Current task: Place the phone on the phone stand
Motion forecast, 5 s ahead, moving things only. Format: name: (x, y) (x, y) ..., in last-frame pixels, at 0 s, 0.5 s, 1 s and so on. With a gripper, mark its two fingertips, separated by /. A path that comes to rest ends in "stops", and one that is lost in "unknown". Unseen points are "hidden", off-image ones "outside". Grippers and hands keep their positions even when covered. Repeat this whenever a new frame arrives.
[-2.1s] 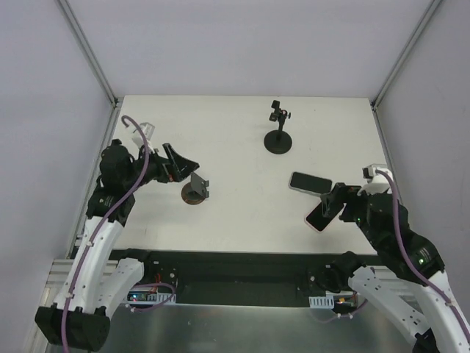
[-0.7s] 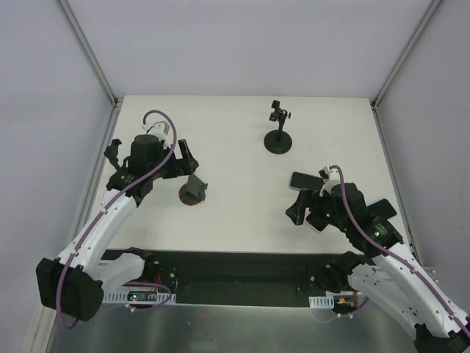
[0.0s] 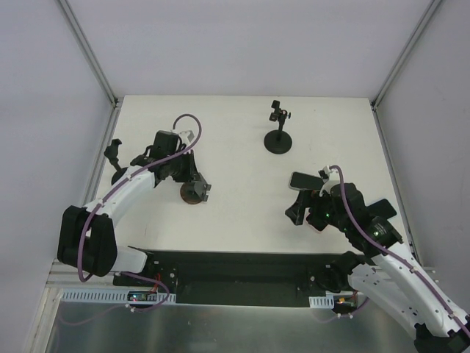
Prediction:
grey phone stand with round brown base: (195, 190) (225, 198) (242, 204) (242, 204) (242, 204) (242, 204) (242, 204) (242, 204) (261, 184) (307, 143) (334, 122)
robot's left gripper: (201, 179)/(202, 179) (236, 190)/(236, 190) (229, 188)/(245, 200) (225, 174)/(238, 191) (225, 189)/(237, 202) (207, 195)/(221, 211) (202, 157)/(218, 176) (194, 145)/(216, 163) (195, 151)/(217, 169) (197, 151)/(219, 169) (204, 154)/(226, 172)
robot's right gripper: (286, 212)/(309, 210) (290, 209)/(313, 210) (314, 187)/(334, 202) (289, 180)/(307, 195) (288, 180)/(306, 194) (252, 203)/(269, 189) (236, 205)/(253, 187) (233, 205)/(253, 190) (239, 197)/(255, 187) (315, 132)/(335, 132) (331, 116)/(348, 117)

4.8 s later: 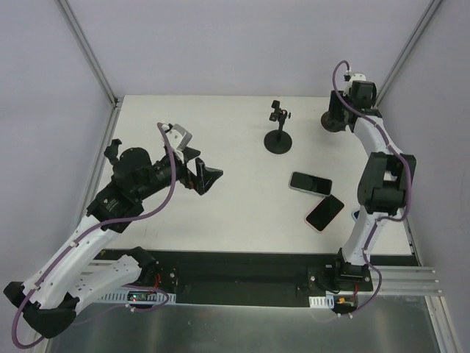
black phone with silver edge: (311, 184) (311, 184) (311, 184) (311, 184) (311, 184) (311, 184) (312, 177) (313, 172) stops
robot's left gripper: (202, 152)/(223, 171) (202, 153)/(225, 171) (203, 153)/(225, 171) (202, 152)/(224, 170) (212, 158)/(231, 176) (212, 158)/(232, 177) (211, 158)/(231, 177) (211, 158)/(230, 177) (213, 160)/(231, 179) stops
robot's right gripper: (330, 113)/(347, 114) (331, 117)/(347, 117) (328, 118)/(348, 118) (329, 121)/(354, 127) (289, 188)/(304, 200) (294, 184)/(307, 198) (308, 173)/(321, 191) (308, 159)/(326, 174) (306, 165)/(323, 180) (307, 164)/(322, 180) (309, 162)/(324, 178)

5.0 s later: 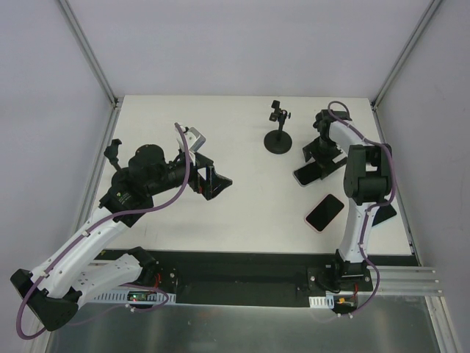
black phone with silver edge: (313, 171) (311, 171) (313, 175) (314, 177) (315, 179) (314, 179) (313, 177) (316, 165) (328, 136) (337, 116) (339, 116)
robot's right gripper: (309, 162)/(324, 178) (313, 166)/(321, 175) (311, 169)/(323, 179) (309, 174)/(325, 180) (308, 175)/(325, 180) (305, 176)/(323, 180) (305, 171)/(324, 175) (309, 158)/(328, 162) (319, 134)/(339, 137) (331, 109)/(351, 110) (334, 110)/(353, 111)

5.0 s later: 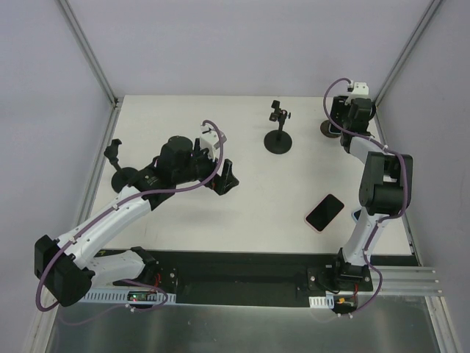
black clamp stand with round base: (278, 131) (278, 131) (278, 131) (278, 131) (278, 131) (278, 131) (278, 131) (278, 131) (281, 129) (264, 162) (254, 184)
robot's left gripper: (220, 166)/(239, 181) (220, 165)/(239, 181) (220, 165)/(239, 181) (219, 165)/(239, 180) (219, 165)/(239, 180) (218, 163)/(238, 179) (214, 160)/(234, 176) (210, 157)/(230, 172) (207, 156)/(228, 170) (208, 156)/(228, 170) (230, 169)/(242, 181)
robot's right gripper: (334, 110)/(353, 111) (333, 107)/(351, 108) (334, 108)/(352, 109) (333, 112)/(350, 113) (331, 113)/(354, 114) (327, 104)/(351, 111) (262, 138)/(287, 138) (271, 116)/(282, 117) (276, 116)/(280, 116) (266, 153)/(270, 151) (259, 178)/(262, 174)

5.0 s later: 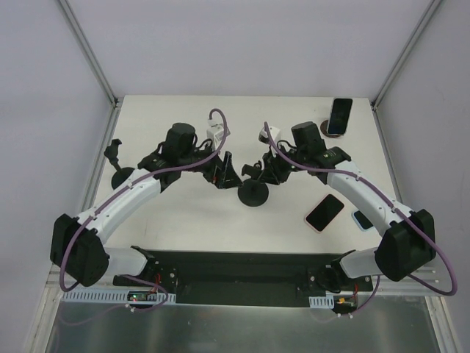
black clamp stand with round base: (253, 185) (244, 198) (245, 199) (248, 197) stops
phone in pink case: (325, 213) (325, 213) (325, 213) (325, 213) (325, 213) (325, 213) (325, 213) (320, 211) (302, 187) (264, 182) (263, 182)
robot's left gripper: (232, 172)/(244, 183) (241, 184)/(249, 191) (243, 190)/(247, 193) (243, 186)/(251, 194) (233, 151)/(251, 164) (222, 153)/(243, 167) (221, 152)/(241, 167) (222, 152)/(242, 168) (237, 162)/(252, 178) (250, 176)/(258, 191) (255, 178)/(258, 187)
robot's right gripper: (259, 180)/(261, 176) (251, 191)/(252, 187) (252, 194)/(259, 183) (258, 188)/(274, 178) (297, 180)/(322, 186) (319, 203)/(337, 220) (314, 206)/(333, 222) (312, 208)/(328, 217) (291, 192)/(309, 187) (260, 194)/(275, 175) (261, 197)/(275, 178)

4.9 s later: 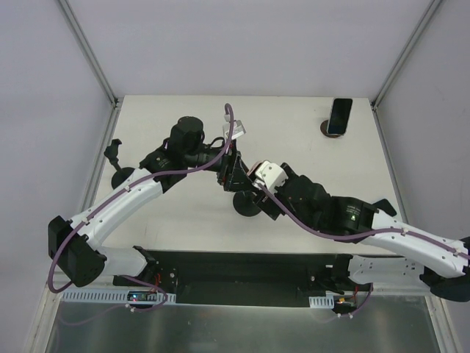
phone in pink case: (264, 182) (261, 180) (250, 170) (246, 156) (261, 172) (259, 187) (264, 219) (267, 233) (265, 235) (265, 230) (259, 215)
robot's left gripper: (254, 177)/(258, 188) (256, 181)/(256, 182) (227, 159)/(228, 160) (235, 159)/(235, 159) (247, 173)/(247, 174) (239, 178)/(245, 189) (256, 204)/(257, 215) (256, 209)/(256, 231) (258, 217)/(254, 237) (265, 232)/(265, 243) (259, 228)/(259, 230)
robot's right gripper: (261, 197)/(276, 178) (258, 196)/(278, 172) (273, 189)/(299, 183) (249, 186)/(261, 175) (260, 179)/(266, 172) (261, 184)/(262, 182) (266, 218)/(266, 216) (269, 232)/(269, 229) (267, 233)/(267, 231) (265, 227)/(265, 225) (264, 226)/(267, 204)

